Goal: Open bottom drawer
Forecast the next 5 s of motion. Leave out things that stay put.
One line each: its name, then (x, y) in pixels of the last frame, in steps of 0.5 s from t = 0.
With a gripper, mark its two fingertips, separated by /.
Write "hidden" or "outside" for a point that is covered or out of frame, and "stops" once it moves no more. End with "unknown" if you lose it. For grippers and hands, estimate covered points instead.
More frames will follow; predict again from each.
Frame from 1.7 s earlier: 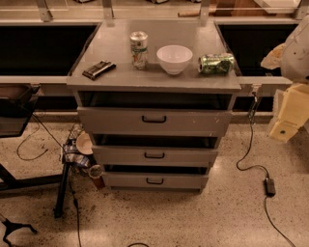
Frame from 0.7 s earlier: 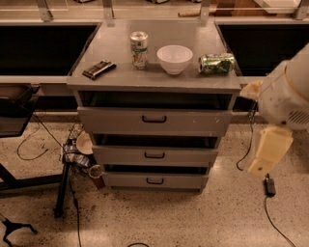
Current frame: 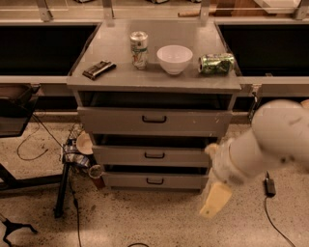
white robot gripper with yellow fingers: (205, 215)/(206, 150) (193, 221)/(199, 161) (189, 222)/(197, 164) (185, 220)/(191, 163) (171, 213)/(175, 160) (162, 213)/(165, 167) (158, 215)/(162, 173) (156, 216)/(163, 176) (154, 213)/(162, 174) (156, 207)/(164, 172) (158, 202)/(165, 171)

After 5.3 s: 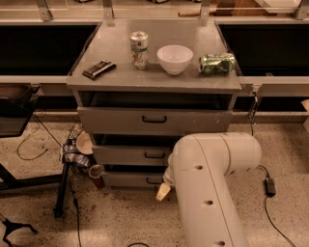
white robot gripper with yellow fingers: (158, 199)/(167, 169) (162, 198)/(171, 169) (168, 199)/(177, 171) (169, 200)/(178, 172) (169, 200)/(178, 173) (168, 197)/(179, 174) (168, 193)/(180, 175) (166, 191)/(179, 175) (164, 189)/(177, 174) (161, 188)/(176, 174) (159, 187)/(175, 174)

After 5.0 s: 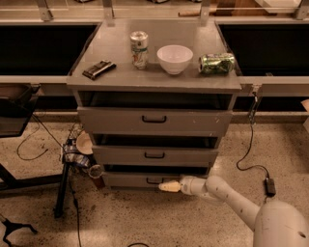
white robot gripper with yellow fingers: (159, 187)/(175, 174) (155, 183)/(170, 171) (151, 181)/(168, 169) (148, 181)/(164, 169) (145, 181)/(161, 168) (144, 181)/(159, 168) (144, 181)/(159, 168) (146, 182)/(161, 169) (148, 182)/(162, 169) (149, 183)/(162, 170) (149, 185)/(161, 170)

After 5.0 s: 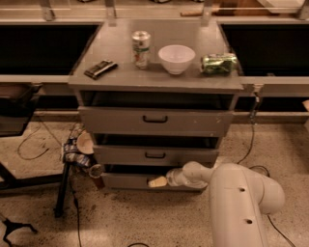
white robot gripper with yellow fingers: (149, 185)/(161, 170) (150, 186)/(161, 171) (151, 187)/(161, 171) (151, 188)/(161, 171) (151, 188)/(161, 172) (151, 189)/(161, 172) (151, 190)/(160, 172) (151, 190)/(161, 172) (151, 192)/(160, 173) (152, 193)/(161, 174) (156, 196)/(163, 176)

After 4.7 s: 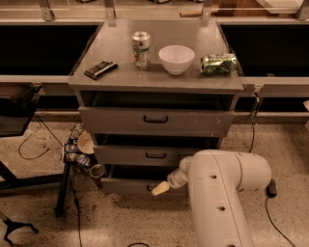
white robot gripper with yellow fingers: (153, 193)/(161, 174) (158, 197)/(164, 176) (160, 198)/(166, 178) (160, 199)/(166, 178) (159, 199)/(166, 179) (158, 199)/(165, 179) (158, 200)/(165, 179) (158, 201)/(164, 180) (158, 202)/(164, 181) (158, 204)/(164, 182) (158, 205)/(164, 183)

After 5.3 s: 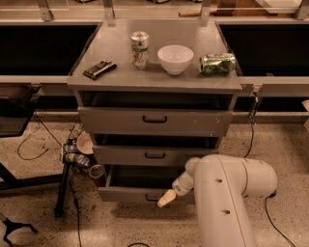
white robot gripper with yellow fingers: (159, 206)/(164, 183) (161, 206)/(166, 184) (165, 205)/(169, 184) (167, 204)/(172, 183) (166, 203)/(171, 183) (164, 203)/(169, 182) (161, 203)/(167, 182) (160, 204)/(165, 184) (161, 205)/(166, 184) (164, 208)/(169, 188) (168, 214)/(173, 192)

